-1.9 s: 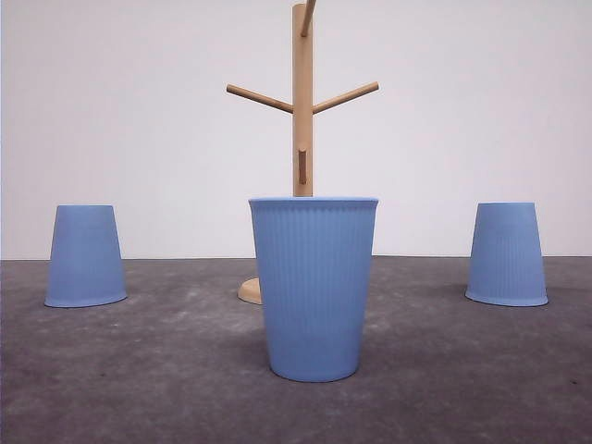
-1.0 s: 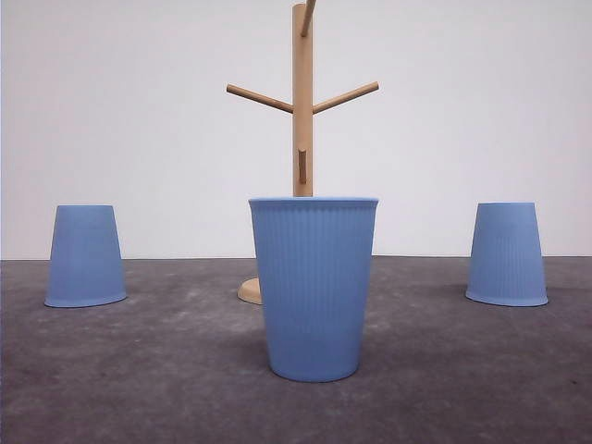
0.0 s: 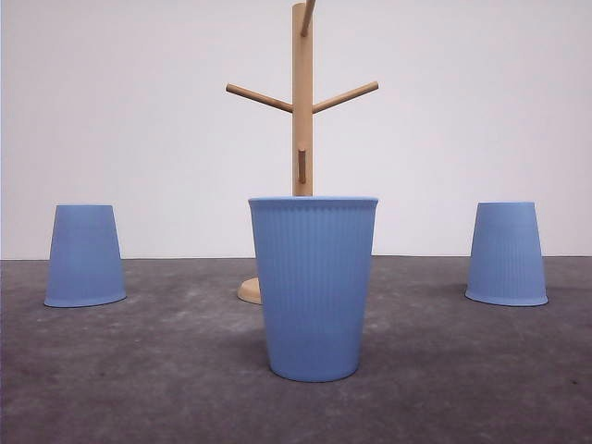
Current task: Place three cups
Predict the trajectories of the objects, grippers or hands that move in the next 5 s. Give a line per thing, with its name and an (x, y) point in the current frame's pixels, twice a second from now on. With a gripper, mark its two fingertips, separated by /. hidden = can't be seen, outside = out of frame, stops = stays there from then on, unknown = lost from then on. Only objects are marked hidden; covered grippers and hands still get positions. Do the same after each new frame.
blue ribbed cup: (85, 256) (85, 256) (85, 256) (85, 256) (85, 256) (85, 256) (85, 256) (84, 256) (84, 256) (92, 235) (144, 82)
robot's left gripper: outside outside (3, 120)/(4, 120) outside/(24, 131) outside/(40, 132) (48, 152)/(97, 142) (72, 212)/(117, 206) (60, 226)/(106, 225) (75, 245)/(108, 244) (87, 236)/(101, 235) (145, 63)/(155, 57)
robot's right gripper: outside outside outside (575, 122)/outside (550, 120)/outside (546, 118)/outside stops

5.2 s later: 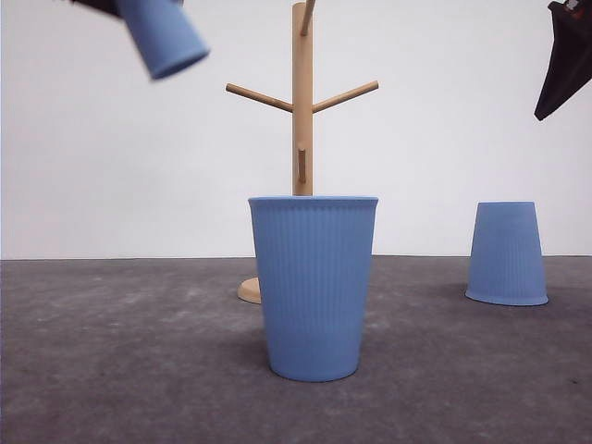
blue ribbed cup: (162, 31) (197, 45) (231, 84) (239, 104) (238, 117) stops
blue ribbed cup: (506, 254) (506, 254) (506, 254) (506, 254) (506, 254) (506, 254) (506, 254) (506, 254) (504, 253) (497, 239) (456, 141)
robot's left gripper: (154, 27)/(164, 20) (194, 40)/(203, 31) (238, 90)/(246, 79) (230, 101)/(250, 73) (209, 119)/(238, 91) (119, 64)/(160, 53) (91, 5)/(134, 3) outside/(35, 62) outside outside outside
robot's right gripper: (545, 117)/outside (545, 117)/outside (545, 117)/outside (545, 117)/outside (543, 117)/outside (542, 116)/outside (515, 160)/(572, 176) (478, 195)/(529, 208) (470, 230)/(515, 241) (476, 231)/(495, 235) (447, 127)/(461, 139)

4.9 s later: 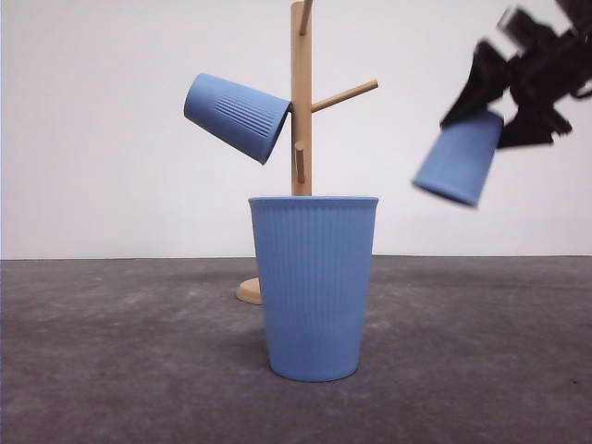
blue ribbed cup: (461, 155) (425, 49) (388, 76) (370, 112) (366, 114) stops
blue ribbed cup: (313, 285) (313, 285) (313, 285) (313, 285) (313, 285) (313, 285) (312, 242) (310, 189) (309, 136) (305, 83) (301, 31)
robot's left gripper: outside outside outside outside (30, 92)/(82, 61) (176, 189)/(227, 163) (235, 254)/(280, 239) (262, 288)/(262, 288) (306, 217)/(306, 217) (345, 39)/(345, 39) (347, 21)/(347, 21)
robot's right gripper: (447, 124)/(460, 136) (421, 17)/(427, 37) (375, 47)/(385, 65) (362, 56)/(389, 90) (438, 7)/(477, 29) outside/(513, 25) (501, 74)/(548, 113) (488, 65)/(535, 105) (460, 23)/(499, 83) outside outside/(363, 3)

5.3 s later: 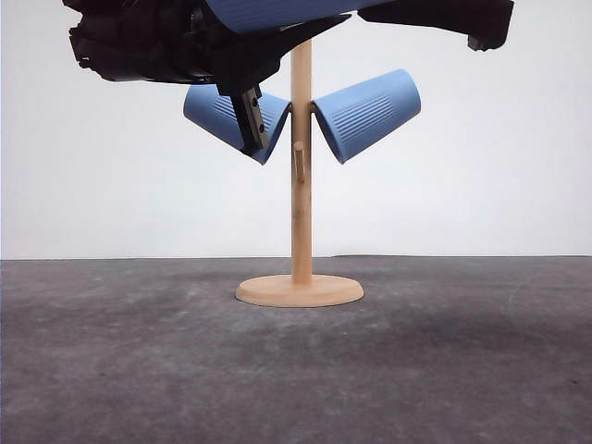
blue ribbed cup: (298, 0) (296, 0) (298, 0) (339, 7) (379, 82) (373, 135) (341, 149) (320, 161) (309, 174) (302, 176) (300, 178)
robot's left gripper: (346, 11)/(346, 11) (345, 13)/(345, 13) (347, 43)/outside (267, 124)/(269, 64) (139, 170)/(165, 144) (18, 71)/(52, 69) outside/(0, 15) outside outside outside outside
robot's right gripper: outside outside outside outside/(406, 22) (437, 102)/(454, 126) (375, 121)/(398, 140) (335, 129)/(357, 146) (313, 156)/(335, 170) (298, 159)/(340, 185) (317, 104)/(356, 133) (450, 17)/(492, 40)

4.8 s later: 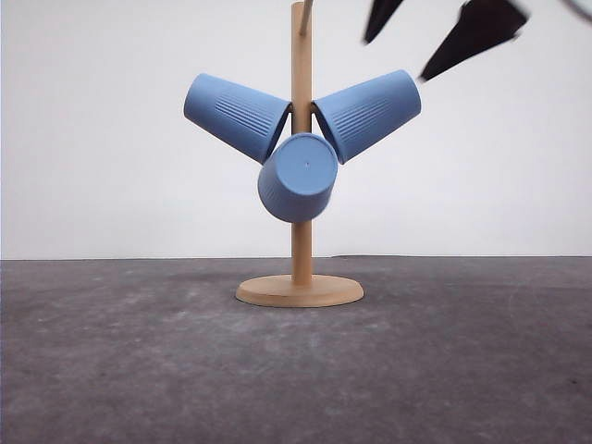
robot's right gripper: (380, 44)/(421, 71) outside outside outside outside outside outside outside outside outside outside

